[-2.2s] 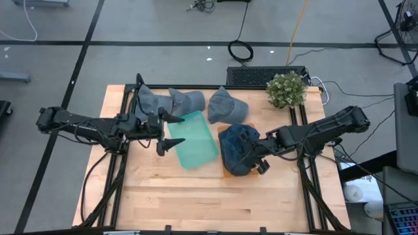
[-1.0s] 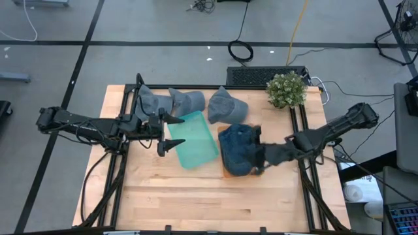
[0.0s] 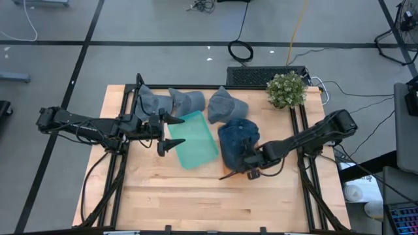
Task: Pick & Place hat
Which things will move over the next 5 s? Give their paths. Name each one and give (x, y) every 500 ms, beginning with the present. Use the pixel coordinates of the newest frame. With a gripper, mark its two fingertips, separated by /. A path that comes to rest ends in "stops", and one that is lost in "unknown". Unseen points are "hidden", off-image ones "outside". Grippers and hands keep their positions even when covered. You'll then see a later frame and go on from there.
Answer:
green plastic tray: (193, 140) (193, 140) (193, 140) (193, 140) (193, 144) (182, 159) (180, 160) (180, 160) (183, 161) stops
robot's left gripper: (185, 121)/(185, 140) (186, 123)/(185, 140) (196, 145)/(192, 161) (192, 144)/(197, 159) (189, 151)/(193, 167) (172, 166)/(175, 181) (163, 151)/(168, 167) (183, 132)/(190, 147) (202, 134)/(205, 151) (182, 130)/(188, 145) (170, 128)/(178, 142)
robot's right gripper: (241, 157)/(241, 157) (243, 164)/(243, 164) (249, 175)/(249, 175) stops

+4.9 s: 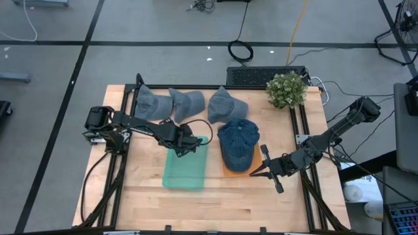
gray cap: (152, 106) (152, 106) (152, 106) (152, 106) (152, 107) (152, 108) (152, 103) (157, 90) (162, 78) (170, 64) (172, 71)
robot's left gripper: (172, 128)/(180, 142) (156, 111)/(167, 124) (142, 98)/(153, 110) (146, 97)/(160, 102) (139, 102)/(152, 109) (142, 102)/(154, 109) (150, 103)/(152, 104) (150, 98)/(150, 98) (158, 82)/(158, 82) (163, 69)/(164, 69) (165, 73)/(165, 73)
robot's right gripper: (250, 175)/(250, 175) (249, 175)/(249, 175) (250, 175)/(250, 175) (250, 175)/(250, 175) (250, 175)/(250, 175) (247, 169)/(247, 169) (245, 166)/(245, 166) stops

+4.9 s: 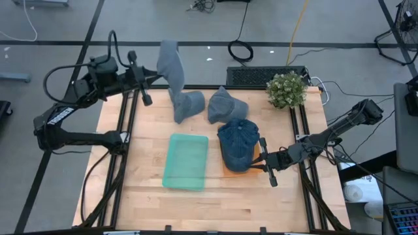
gray cap: (171, 69) (176, 80) (178, 88) (178, 91) (178, 92) (179, 99) (184, 113) (189, 124) (190, 134) (190, 148) (189, 157)
robot's left gripper: (164, 72)/(164, 72) (169, 81)/(169, 82) (171, 89)/(171, 89) (171, 92)/(171, 92) (171, 93)/(171, 93) (171, 99)/(171, 99) (181, 114)/(181, 115) (179, 120)/(179, 120) (181, 129)/(181, 129) (179, 145)/(179, 145) (181, 158)/(181, 159)
robot's right gripper: (245, 166)/(245, 166) (245, 165)/(245, 165) (254, 146)/(254, 146) (278, 106)/(278, 106) (280, 104)/(280, 104) (273, 116)/(273, 116) (267, 120)/(267, 120) (264, 123)/(264, 123) stops

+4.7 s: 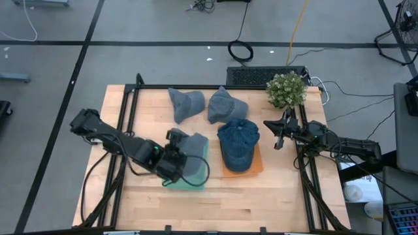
gray cap: (189, 154) (189, 159) stops
robot's left gripper: (180, 152)/(180, 152) (181, 163)/(181, 163) (180, 163)/(180, 163) (180, 161)/(180, 161) (185, 160)/(184, 161) (185, 159)/(184, 162) (188, 146)/(187, 154) (181, 119)/(185, 128) (171, 102)/(177, 107) (166, 94)/(170, 101) (175, 94)/(178, 102)

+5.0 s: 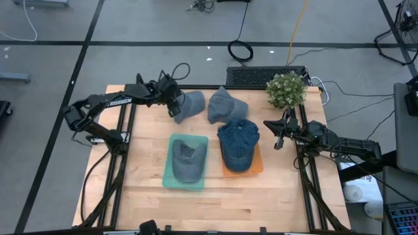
robot's left gripper: (175, 94)/(178, 102) (175, 97)/(177, 105) (174, 94)/(173, 102) (183, 97)/(181, 105) (183, 98)/(181, 106) (182, 99)/(182, 107) (183, 99)/(182, 105) (181, 103)/(181, 103) stops

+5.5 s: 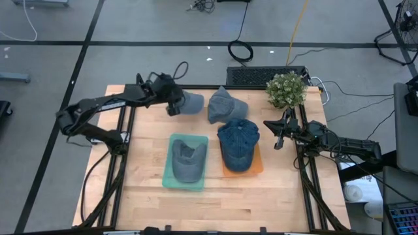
gray cap: (185, 101) (185, 101) (187, 118) (184, 138) (173, 163) (172, 177) (185, 171) (190, 166) (190, 165) (189, 163) (187, 163)
robot's left gripper: (181, 94)/(182, 95) (180, 93)/(180, 94) (184, 107)/(184, 107) (186, 129)/(186, 130) (172, 159)/(171, 159) (173, 170)/(173, 171) (186, 168)/(185, 168) (195, 160)/(194, 161) (200, 156)/(197, 158) (204, 147)/(199, 153) (200, 139)/(195, 146)

